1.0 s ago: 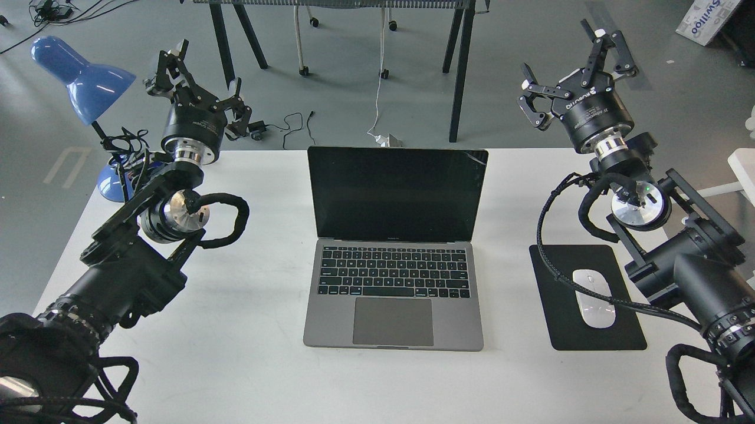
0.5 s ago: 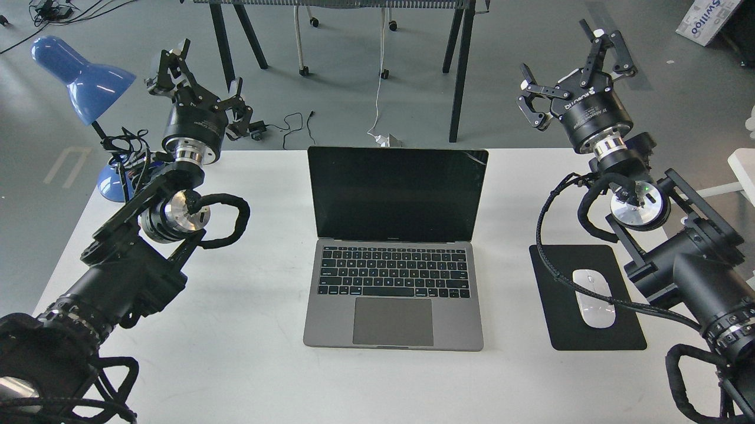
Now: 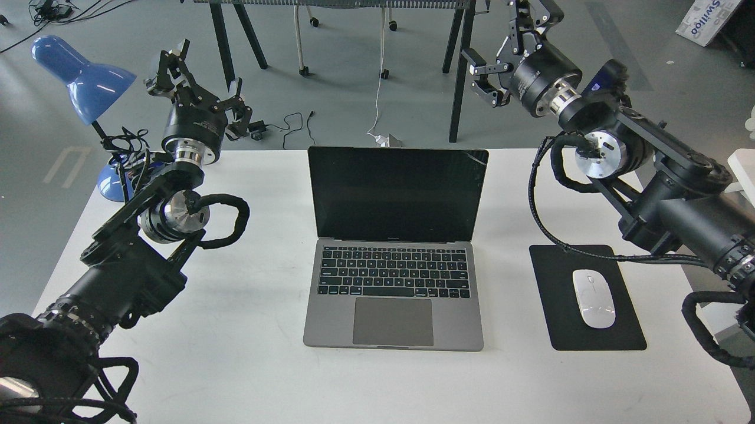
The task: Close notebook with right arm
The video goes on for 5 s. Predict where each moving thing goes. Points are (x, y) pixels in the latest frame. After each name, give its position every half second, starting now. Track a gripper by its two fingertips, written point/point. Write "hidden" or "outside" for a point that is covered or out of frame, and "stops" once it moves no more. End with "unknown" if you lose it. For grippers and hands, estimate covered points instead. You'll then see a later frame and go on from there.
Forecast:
grey laptop: (395, 249) (395, 249) (395, 253) (395, 258) (395, 271) (394, 289) stops
robot's right gripper: outside/(462, 49) (429, 37)/(444, 80) (417, 94)/(443, 123) (409, 108)/(435, 136) (398, 165)/(426, 188) (385, 213)/(416, 232) (379, 265)/(411, 281) (391, 300)/(425, 310) (400, 315)/(434, 319) (391, 294)/(424, 301) (445, 48)/(448, 95)

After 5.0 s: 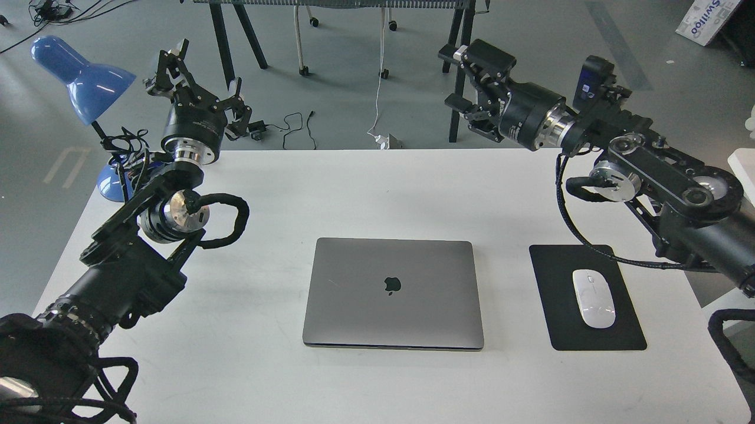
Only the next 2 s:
robot's right gripper: (453, 39)/(453, 88) outside/(529, 28) (583, 8)/(524, 49) (572, 10)/(513, 51) (571, 10)/(513, 51)

